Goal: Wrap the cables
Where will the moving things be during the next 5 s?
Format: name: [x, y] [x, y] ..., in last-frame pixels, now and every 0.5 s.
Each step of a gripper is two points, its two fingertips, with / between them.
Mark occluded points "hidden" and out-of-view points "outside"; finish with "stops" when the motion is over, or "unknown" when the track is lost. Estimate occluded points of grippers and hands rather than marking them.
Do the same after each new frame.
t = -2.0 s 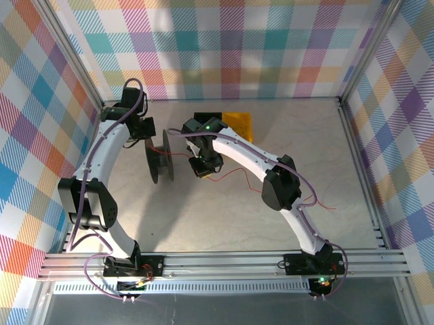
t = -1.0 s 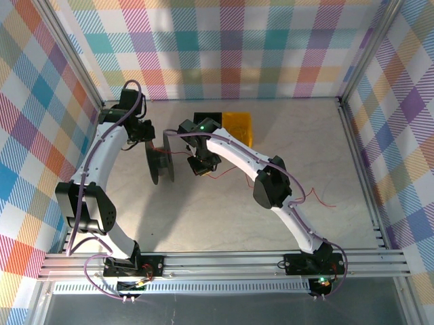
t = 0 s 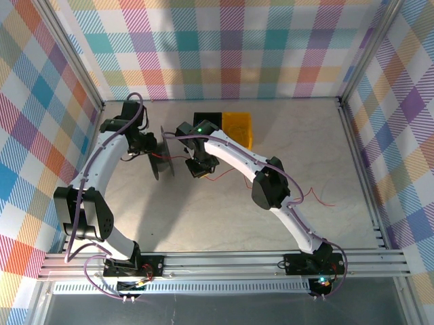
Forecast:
dark grey cable spool: [160, 153] [161, 153] [161, 145] [159, 125] [161, 121] [158, 108] [157, 106] [155, 104] [155, 104] [156, 99] [157, 102]
thin red cable: [239, 173] [237, 175] [226, 193] [220, 195] [218, 192] [216, 186] [218, 179] [220, 172] [220, 172] [221, 170] [225, 164]
robot's left gripper: [148, 147]/[154, 146] [151, 147]/[152, 147] [150, 145]/[151, 145] [147, 122]/[149, 122] [150, 117]/[151, 117] [144, 107]/[145, 107] [136, 103]/[137, 102] [138, 107]/[139, 107] [138, 108]/[139, 107] [139, 102]/[139, 102] [139, 102]/[139, 101]
robot's right gripper: [202, 173]/[203, 173] [197, 176]/[198, 175] [182, 174]/[196, 163] [210, 185]/[225, 168] [220, 205]/[233, 195] [230, 197]/[230, 197] [236, 168]/[236, 168] [232, 168]/[244, 159] [233, 193]/[242, 180] [237, 195]/[243, 187] [242, 187]/[242, 187]

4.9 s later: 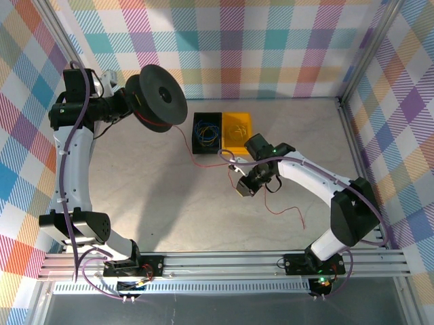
dark grey cable spool: [157, 98] [160, 118] [167, 151] [182, 164] [193, 165] [196, 155] [191, 145] [192, 140] [185, 118] [182, 104] [182, 117]
thin red cable: [224, 169] [231, 145] [230, 133] [233, 129] [234, 118] [232, 109] [224, 114] [212, 124] [203, 149] [207, 161] [222, 148]
robot's left gripper: [139, 102]/[140, 101] [142, 121]/[142, 120] [148, 150]/[149, 150] [174, 160]/[175, 161] [192, 158]/[193, 159] [194, 148]/[195, 149] [182, 135]/[183, 135] [187, 134]/[187, 134] [177, 115]/[178, 115] [167, 98]/[168, 98] [163, 108]/[164, 108]
robot's right gripper: [241, 190]/[241, 189] [252, 158]/[253, 158] [261, 113]/[261, 113] [259, 106]/[259, 106] [253, 93]/[254, 93] [244, 75]/[244, 76] [234, 95]/[234, 95] [204, 107]/[204, 107] [181, 141]/[181, 141] [216, 167]/[216, 167] [232, 146]/[232, 146]

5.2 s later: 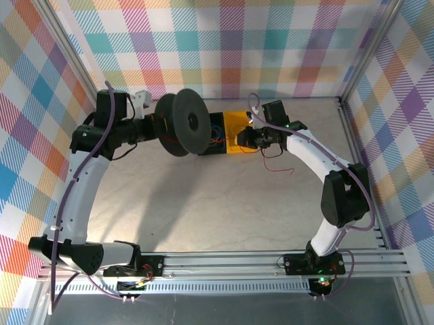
dark grey cable spool: [182, 123] [185, 144] [176, 164] [176, 169] [179, 166] [177, 157] [171, 149] [172, 149] [171, 149] [168, 148] [167, 144]
thin red cable: [229, 143] [227, 159] [222, 178] [221, 179] [224, 209] [219, 199] [213, 188] [216, 187] [215, 187] [211, 187] [210, 183]
robot's left gripper: [165, 124]/[166, 124] [170, 140]/[171, 140] [161, 162]/[162, 162] [165, 166]/[166, 166] [171, 161]/[172, 161] [171, 154]/[172, 154] [160, 142]/[161, 142] [163, 143]/[164, 143] [160, 142]/[161, 142] [157, 141]/[158, 141] [156, 139]/[157, 139]
robot's right gripper: [239, 139]/[239, 139] [237, 158]/[237, 158] [224, 178]/[225, 178] [220, 176]/[221, 176] [217, 176]/[227, 171] [229, 193]/[246, 184] [235, 208]/[253, 199] [236, 198]/[253, 184] [248, 198]/[263, 184] [248, 207]/[259, 194] [253, 206]/[253, 206]

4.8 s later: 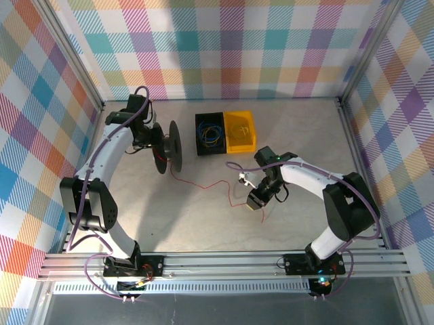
dark grey cable spool: [166, 148] [169, 139] [179, 149] [193, 171] [201, 186] [201, 165] [196, 144] [192, 124] [183, 96] [183, 105] [192, 125]
thin red cable: [209, 186] [211, 177] [216, 165] [224, 151] [231, 148] [231, 127] [220, 135] [210, 144] [196, 145] [202, 141] [214, 140]
robot's left gripper: [156, 141]/[157, 141] [158, 136]/[159, 136] [155, 135]/[156, 135] [175, 164]/[176, 164] [193, 176]/[194, 176] [195, 154]/[196, 154] [186, 134]/[187, 135] [183, 115]/[184, 115] [174, 94]/[175, 93] [162, 102]/[163, 102] [170, 144]/[170, 145]
robot's right gripper: [251, 205]/[253, 202] [254, 202]/[254, 202] [265, 165]/[265, 165] [271, 113]/[272, 113] [268, 96]/[268, 96] [271, 71]/[271, 71] [255, 110]/[255, 110] [223, 169]/[223, 169] [197, 190]/[197, 190] [237, 165]/[237, 165] [256, 131]/[256, 131]

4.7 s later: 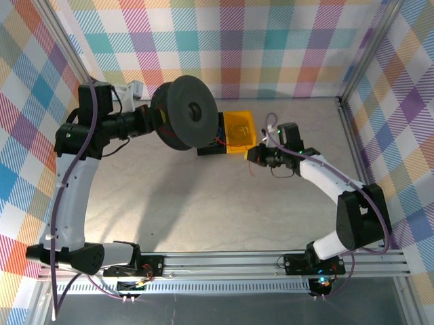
dark grey cable spool: [184, 112] [197, 133] [209, 154] [213, 140] [211, 133] [212, 130] [201, 118] [192, 115] [190, 122] [190, 127] [184, 121]
thin red cable: [206, 140] [220, 140] [234, 139] [234, 129] [219, 131] [214, 137] [204, 132] [196, 131] [194, 138] [194, 141] [186, 131]
robot's left gripper: [163, 116]/[164, 116] [178, 153]/[179, 154] [196, 154]/[197, 155] [200, 142]/[201, 142] [201, 136]/[202, 137] [200, 136]/[201, 136] [191, 132]/[192, 132] [183, 129]/[184, 129] [180, 134]/[181, 134] [181, 138]/[181, 137] [177, 141]/[178, 140]
robot's right gripper: [247, 154]/[248, 154] [255, 125]/[255, 126] [259, 116]/[259, 116] [255, 104]/[255, 104] [229, 120]/[229, 120] [212, 132]/[212, 132] [207, 141]/[207, 141] [204, 143]/[205, 143] [210, 145]/[210, 145] [212, 147]/[212, 147] [204, 154]/[204, 153]

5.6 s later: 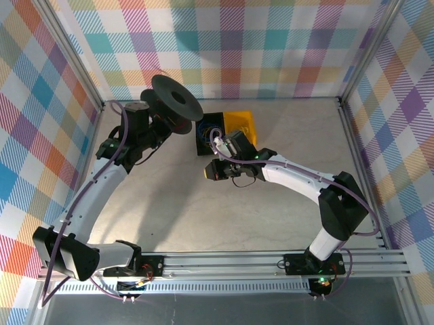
dark grey cable spool: [172, 104] [183, 104] [202, 133] [212, 153] [213, 158] [214, 158] [215, 158] [216, 158] [217, 154] [210, 132] [205, 122]
thin red cable: [169, 108] [179, 99] [202, 125] [215, 144] [216, 148] [217, 149] [217, 149] [218, 149] [219, 146] [213, 128] [211, 133]
robot's left gripper: [172, 122]/[172, 122] [178, 122]/[179, 122] [183, 146]/[184, 147] [194, 165]/[195, 165] [193, 164]/[193, 165] [195, 165]/[196, 166] [194, 164]/[195, 165] [194, 163]/[194, 164] [197, 160]/[198, 161] [200, 137]/[201, 137] [195, 129]/[196, 130]
robot's right gripper: [206, 171]/[206, 171] [210, 172]/[221, 170] [248, 136]/[265, 136] [245, 109]/[257, 112] [246, 109]/[256, 112] [247, 111]/[253, 114] [248, 112]/[252, 113] [250, 112]/[250, 112] [252, 96]/[252, 96] [220, 103]/[220, 103] [220, 150]/[220, 150]

